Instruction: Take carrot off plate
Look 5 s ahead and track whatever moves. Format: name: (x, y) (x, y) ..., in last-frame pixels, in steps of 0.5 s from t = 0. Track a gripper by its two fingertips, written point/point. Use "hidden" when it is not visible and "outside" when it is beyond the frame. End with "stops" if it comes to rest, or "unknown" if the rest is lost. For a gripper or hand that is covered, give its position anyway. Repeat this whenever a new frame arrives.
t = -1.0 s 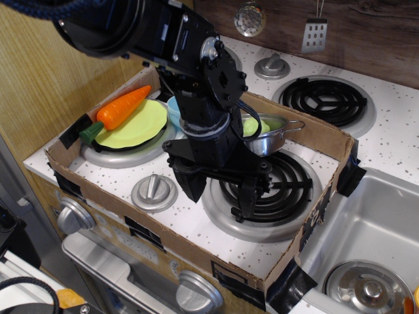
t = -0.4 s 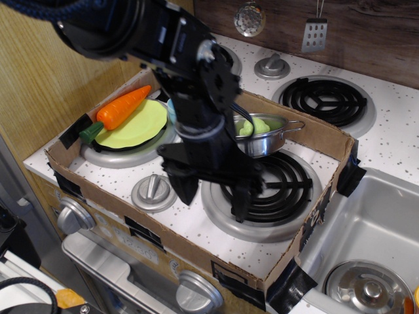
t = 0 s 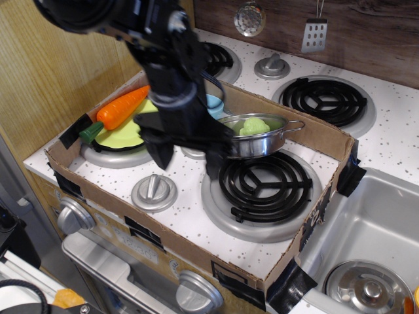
orange toy carrot: (116, 113) (116, 113) (116, 113) (120, 113) (125, 113) (121, 109) (138, 102) (202, 112) (239, 125) (280, 152) (289, 169)
black robot gripper: (163, 169)/(213, 179) (139, 145)/(179, 159) (114, 122)/(145, 138) (109, 117)/(136, 134) (112, 121)/(136, 135) (108, 114)/(129, 126) (124, 109)/(151, 119) (184, 121)/(218, 129) (219, 133)/(255, 146) (262, 160)/(295, 174) (264, 167)/(305, 185)

